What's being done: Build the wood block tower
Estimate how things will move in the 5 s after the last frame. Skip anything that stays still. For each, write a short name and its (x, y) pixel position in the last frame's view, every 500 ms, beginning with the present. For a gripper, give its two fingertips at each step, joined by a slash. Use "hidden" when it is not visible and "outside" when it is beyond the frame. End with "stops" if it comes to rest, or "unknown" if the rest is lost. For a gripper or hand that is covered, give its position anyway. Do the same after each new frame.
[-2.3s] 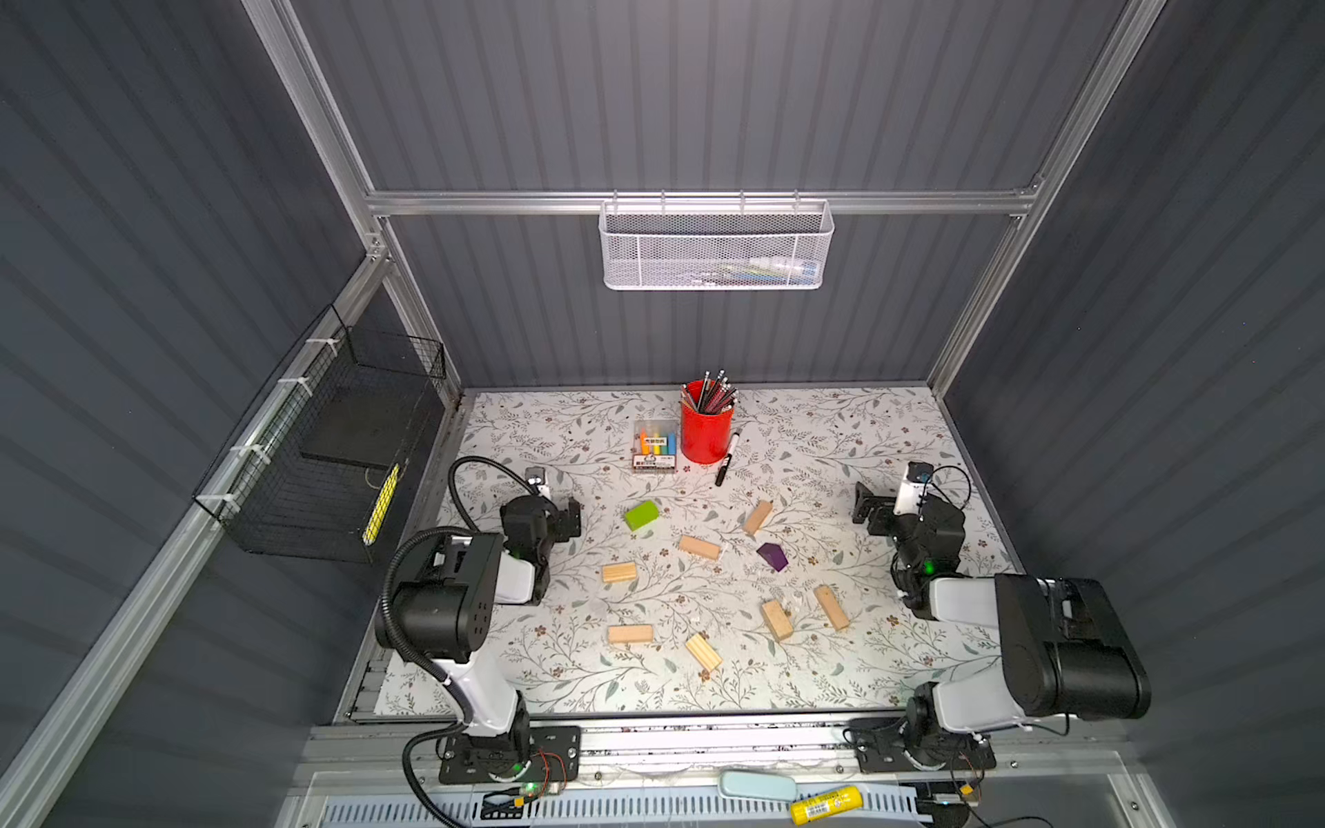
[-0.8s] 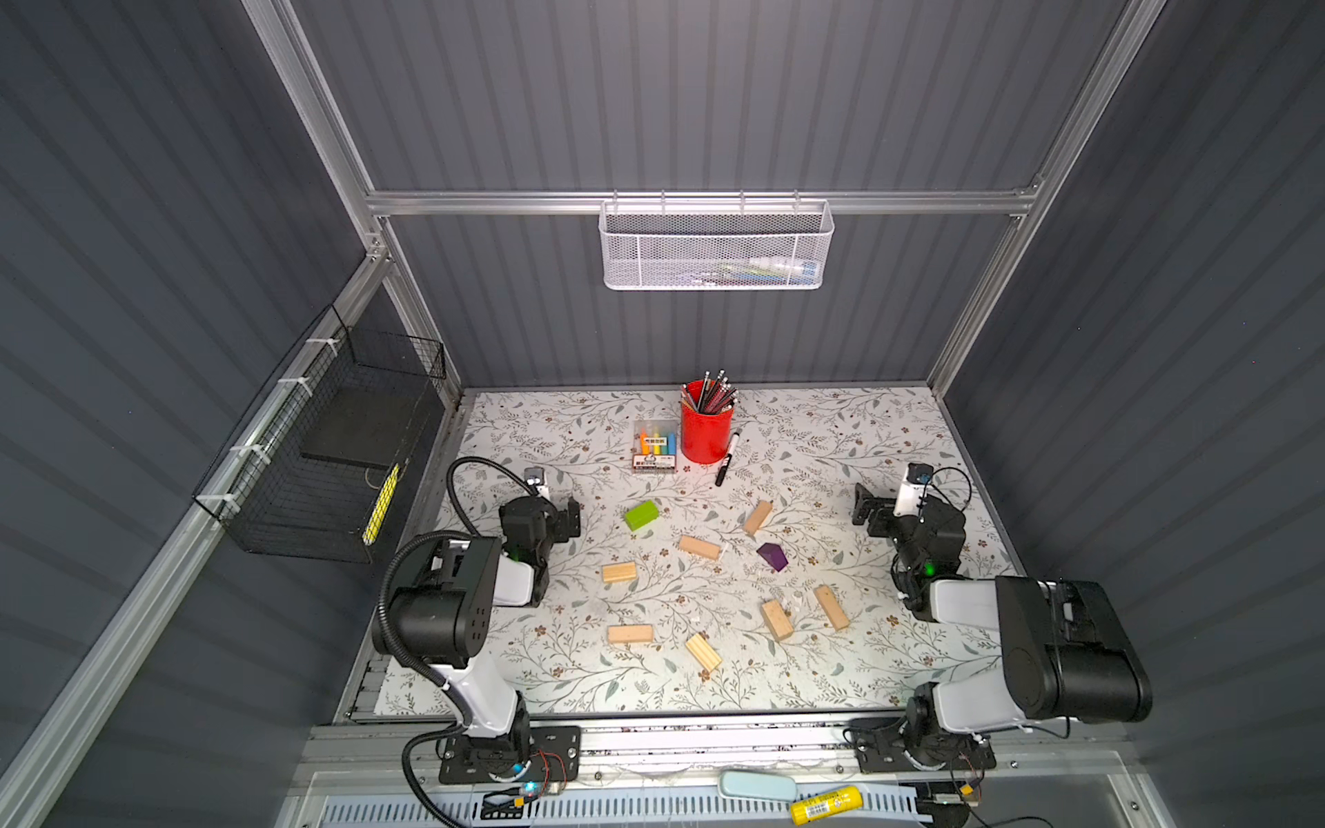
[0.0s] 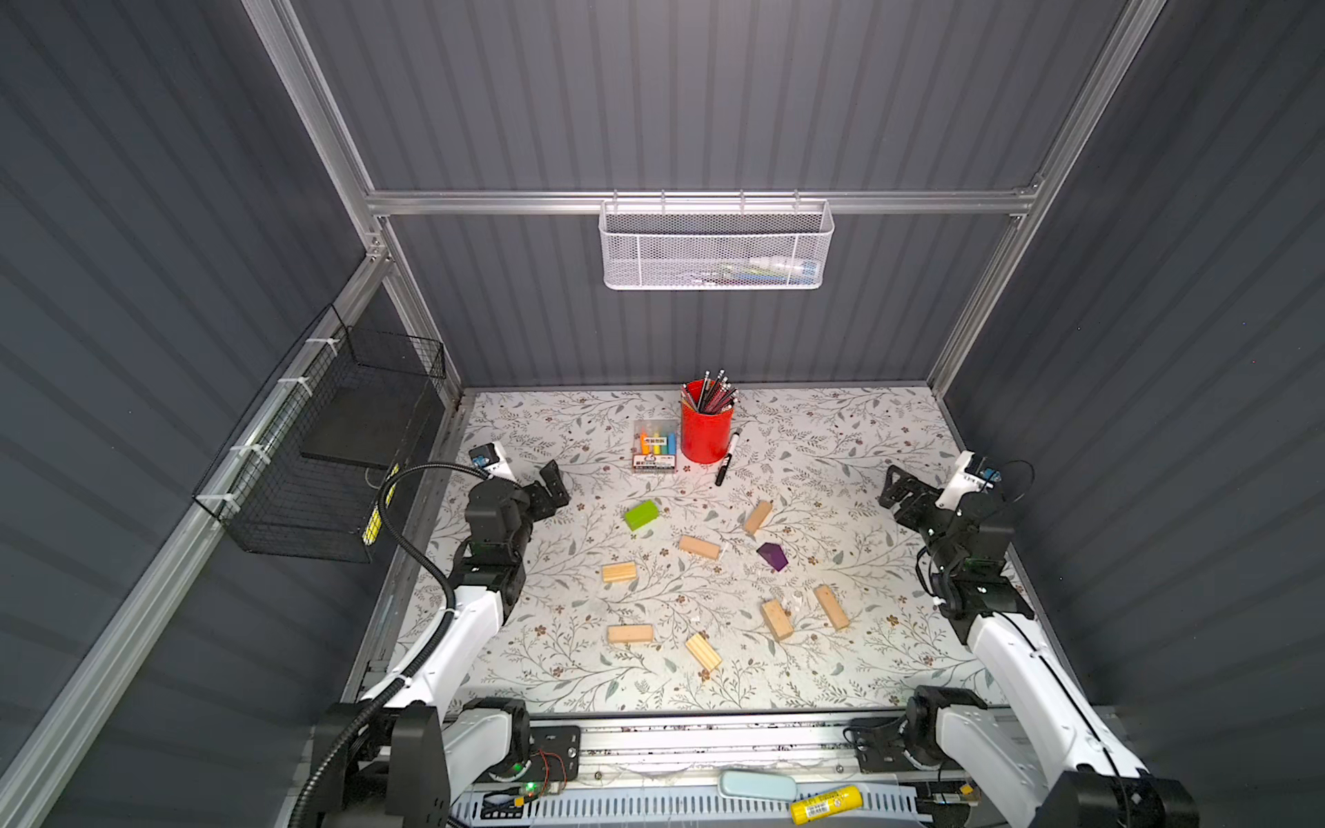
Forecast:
robot's left gripper: (505, 481)/(554, 464) (560, 508)/(602, 484) (649, 556)/(690, 539) (684, 561)/(720, 548) (692, 554)/(724, 543) (698, 542)/(719, 536) (692, 553)/(704, 552) (679, 563)/(691, 563) (674, 562)/(698, 561) (663, 540)/(699, 537) (647, 538)/(689, 538)
robot's right gripper: (890, 469)/(936, 491) (835, 501)/(879, 521) (788, 550)/(835, 565) (780, 544)/(826, 559) (786, 539)/(832, 555) (786, 539)/(831, 555) (779, 539)/(824, 553) (764, 536)/(809, 550) (762, 527)/(808, 542) (753, 510)/(799, 523) (746, 512)/(791, 523)

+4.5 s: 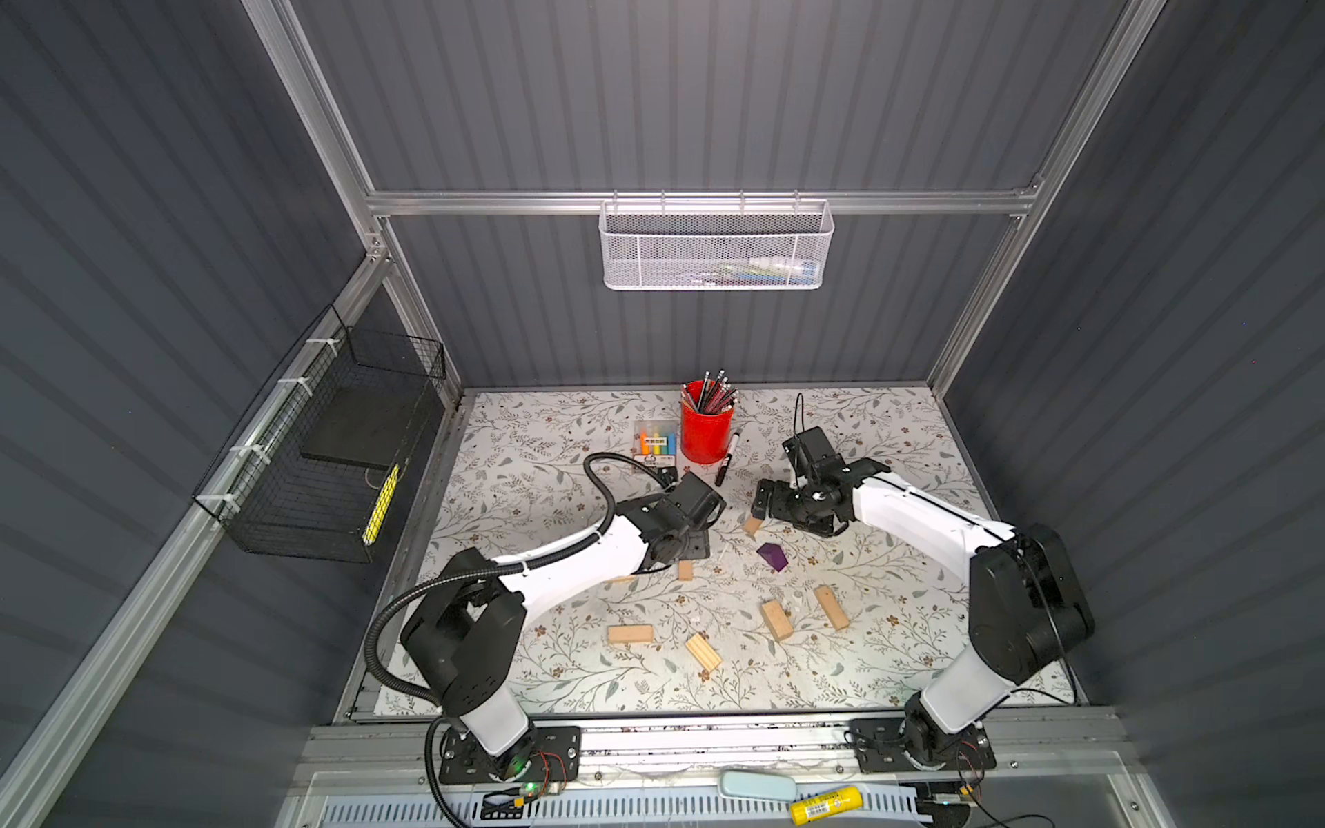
wooden block: (758, 515) (758, 515) (757, 518) (753, 521) (745, 526) hidden (712, 557) (706, 561) stops
robot's left gripper: (661, 540)/(698, 537) (647, 538)/(689, 537) (643, 537)/(689, 537) (639, 537)/(687, 536) (635, 544)/(683, 541) (630, 554)/(675, 547) (624, 554)/(666, 546) stops
robot's right gripper: (752, 510)/(798, 523) (745, 511)/(789, 523) (741, 512)/(772, 519) (747, 519)/(763, 522) (729, 531)/(742, 532) (715, 551)/(727, 551) (703, 559)/(715, 559) stops

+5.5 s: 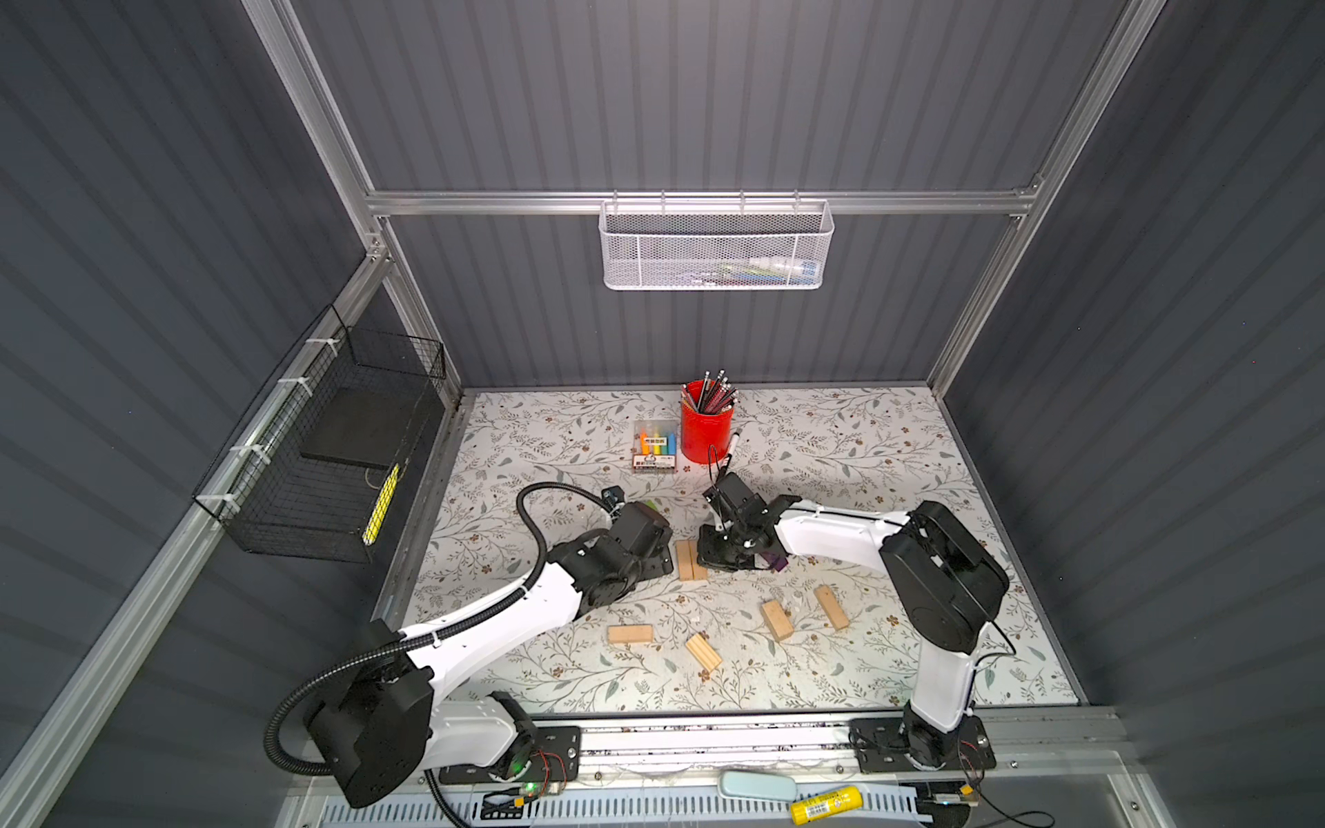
robot's left gripper: (621, 557)/(662, 547) (622, 557)/(663, 547) (622, 558)/(663, 548) (615, 566)/(658, 556) (615, 607)/(658, 588) (608, 650)/(647, 621) (622, 644)/(653, 621) (634, 624)/(654, 613) (635, 625)/(651, 619) (640, 616)/(652, 613) (666, 566)/(679, 566)
robot's right gripper: (697, 562)/(704, 563) (694, 563)/(703, 565) (691, 564)/(701, 566) (697, 552)/(714, 556) (719, 571)/(744, 573) (722, 579)/(757, 582) (723, 576)/(762, 581) (725, 576)/(766, 582) (726, 575)/(767, 582) (726, 572)/(767, 580) (738, 552)/(778, 565)

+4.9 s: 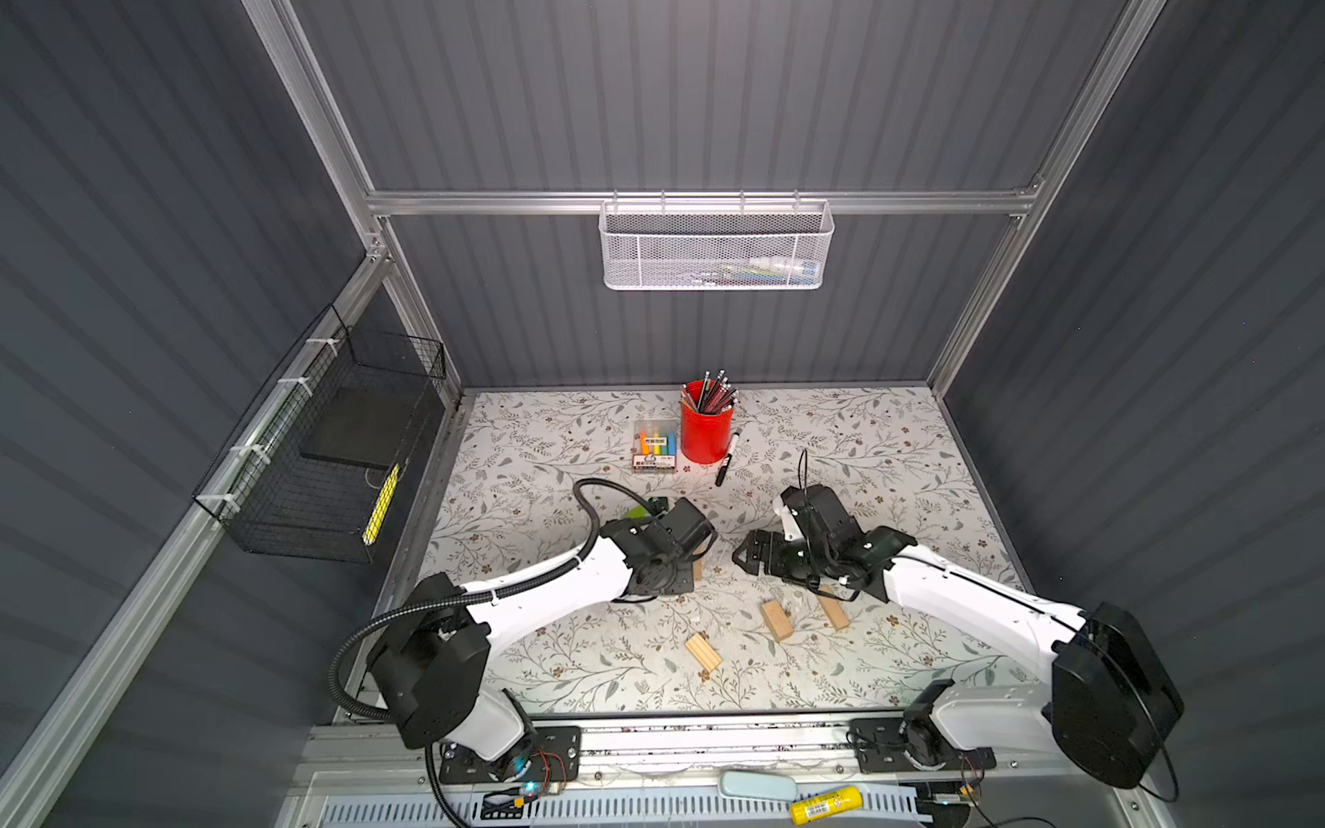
robot's left gripper: (661, 577)/(674, 577) (673, 556)/(686, 557) (676, 562)/(688, 563) (679, 559)/(691, 560) (677, 558)/(694, 559) (677, 558)/(694, 559) (677, 558)/(693, 559) (675, 558)/(690, 558) (675, 558)/(690, 558) (673, 558)/(690, 557) (667, 543)/(697, 543)
robot's right gripper: (733, 557)/(774, 569) (747, 548)/(786, 564) (748, 548)/(788, 565) (748, 548)/(788, 565) (749, 549)/(789, 566) (749, 548)/(789, 566) (749, 548)/(789, 566) (749, 548)/(789, 566) (749, 548)/(789, 565) (749, 547)/(789, 565) (769, 555)/(814, 572)

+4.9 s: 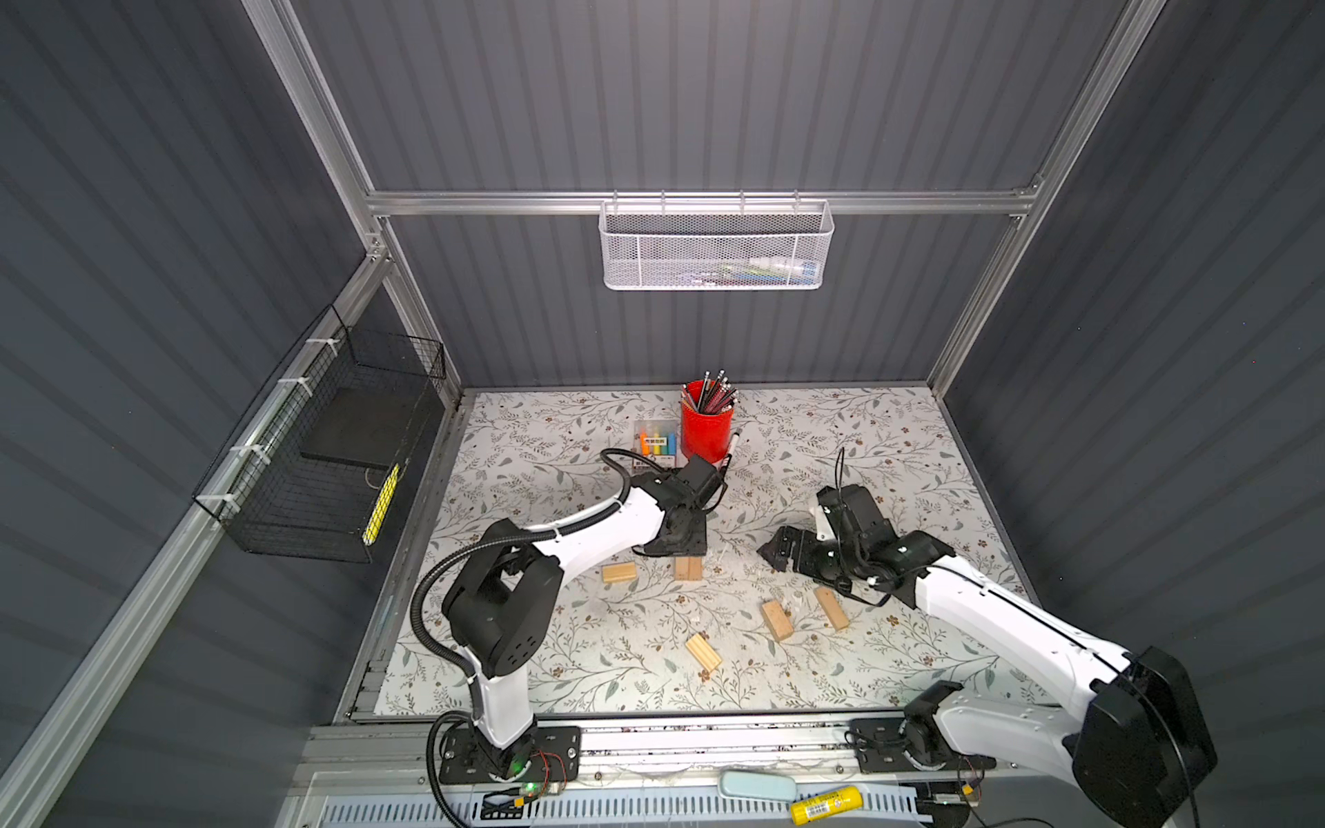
wooden block: (832, 607) (832, 607) (828, 607) (821, 607) (805, 598) (767, 576) (734, 559) (720, 557) (706, 556) stops
robot's left gripper: (668, 547)/(696, 546) (656, 549)/(694, 548) (652, 547)/(694, 545) (652, 546)/(695, 543) (652, 544)/(695, 541) (635, 546)/(680, 542) (617, 557)/(663, 552) (609, 563)/(656, 556) stops
robot's right gripper: (763, 552)/(808, 569) (798, 582)/(848, 598) (805, 603)/(840, 613) (812, 610)/(834, 615) (814, 605)/(829, 607) (778, 565)/(792, 566) (717, 558)/(731, 559) (695, 553)/(708, 555) stops

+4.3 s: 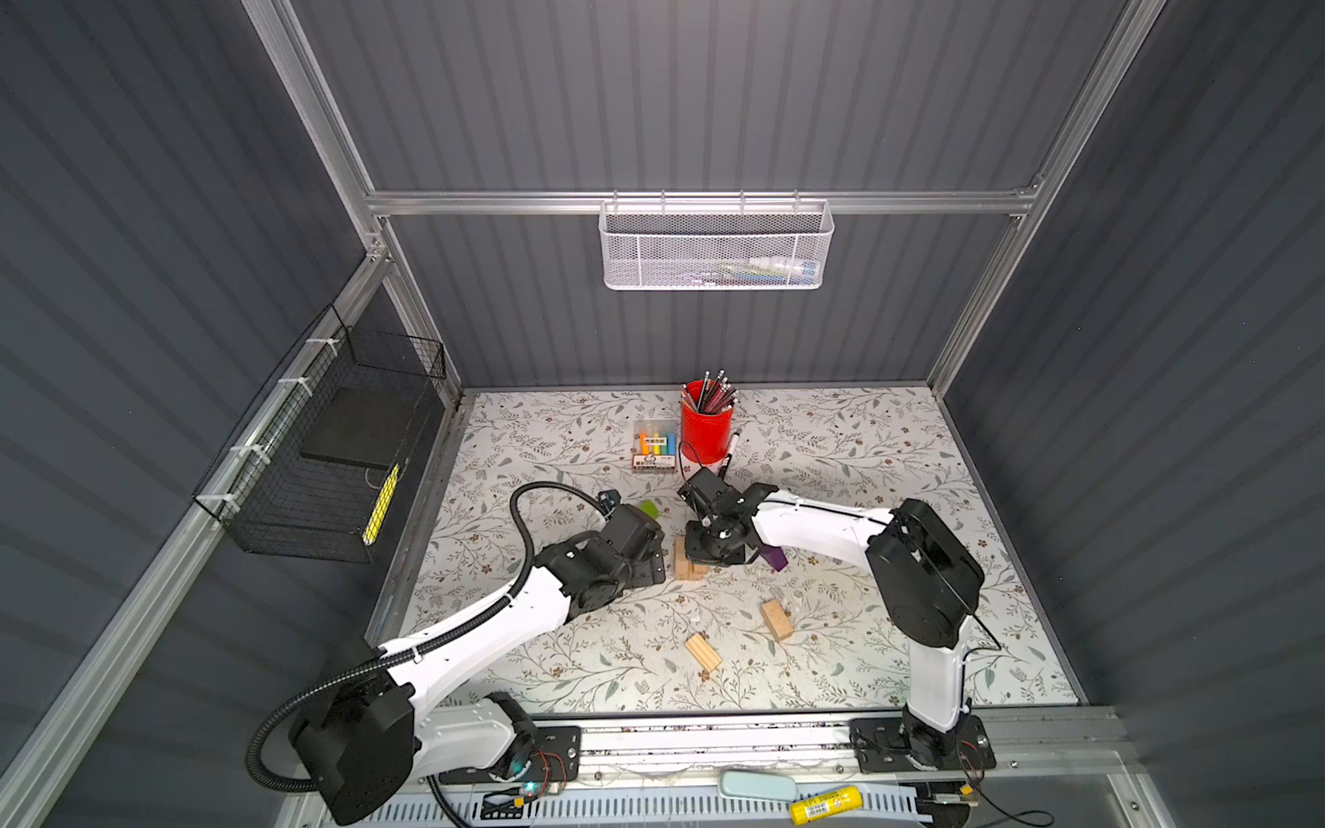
robot's left gripper: (608, 563)/(656, 556) (607, 563)/(656, 557) (607, 563)/(656, 556) (612, 565)/(659, 558) (638, 566)/(672, 560) (654, 566)/(677, 561) (662, 567)/(680, 561) (670, 566)/(684, 561) (673, 567)/(687, 563) (674, 565)/(688, 560) (658, 556)/(677, 551)

